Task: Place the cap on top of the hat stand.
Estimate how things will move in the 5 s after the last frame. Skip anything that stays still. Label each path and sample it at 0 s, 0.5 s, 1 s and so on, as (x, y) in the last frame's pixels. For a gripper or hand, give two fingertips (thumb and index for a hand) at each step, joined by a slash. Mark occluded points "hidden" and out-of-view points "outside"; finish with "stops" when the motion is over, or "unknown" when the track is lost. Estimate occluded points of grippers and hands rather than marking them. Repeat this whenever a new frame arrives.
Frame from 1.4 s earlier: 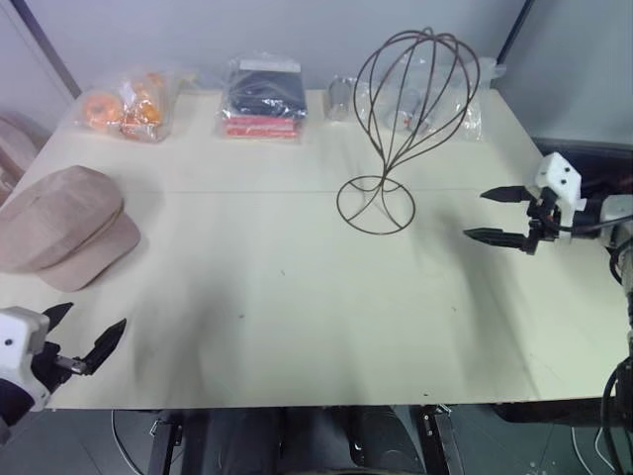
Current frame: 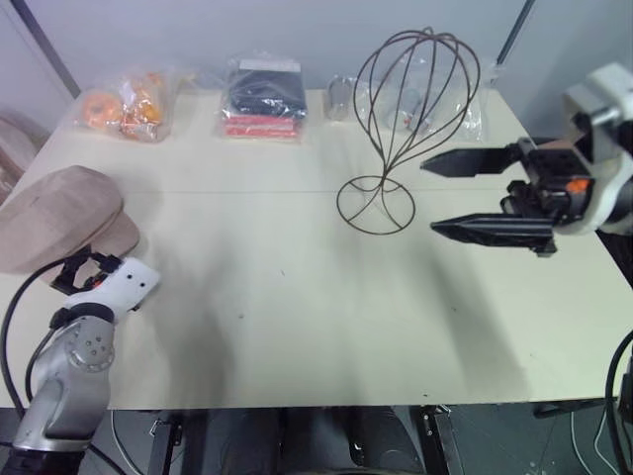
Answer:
beige cap: (64, 227) (76, 185) (90, 132) (178, 21) (450, 36) (439, 84) (428, 103) (417, 103) (414, 95) (411, 82) (407, 69)
wire hat stand: (405, 127) (413, 126) (424, 126) (433, 126) (419, 126) (419, 126) (414, 126) (407, 126) (405, 125) (405, 124) (403, 120)
left gripper: (89, 244)/(107, 260) (91, 200)/(103, 211) (96, 145)/(104, 153) (170, 33)/(173, 40) (405, 47)/(402, 53) (411, 103)/(405, 116) (376, 131)/(372, 175) (288, 168)/(294, 218) (264, 170)/(272, 219) (263, 162)/(274, 211) (263, 155)/(276, 203)
right gripper: (419, 166)/(430, 226) (442, 142)/(444, 199) (467, 130)/(460, 183) (510, 120)/(494, 171) (525, 138)/(504, 190) (538, 140)/(504, 187) (511, 155)/(469, 202) (441, 175)/(406, 224) (406, 165)/(386, 202) (404, 138)/(394, 160) (405, 112)/(405, 124)
human hand: outside outside outside outside (599, 181)/(607, 194) (601, 183)/(608, 197) (602, 177)/(611, 189) (610, 163)/(623, 178) outside outside (562, 162)/(567, 177)

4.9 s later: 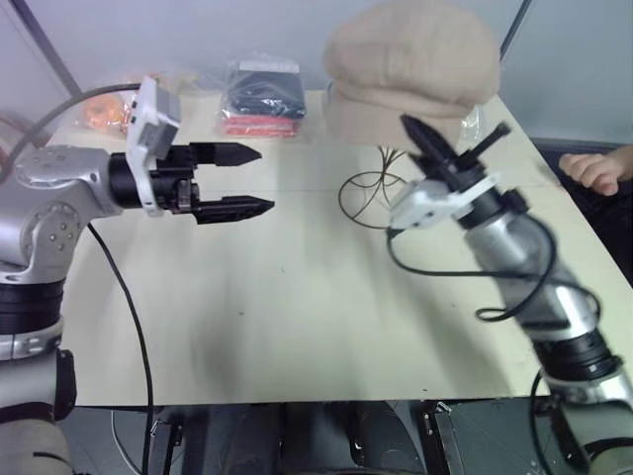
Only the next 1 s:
beige cap: (409, 71) (404, 81) (409, 93)
right gripper: (402, 116)/(401, 127) (414, 129)/(422, 151) (438, 139)/(422, 181)

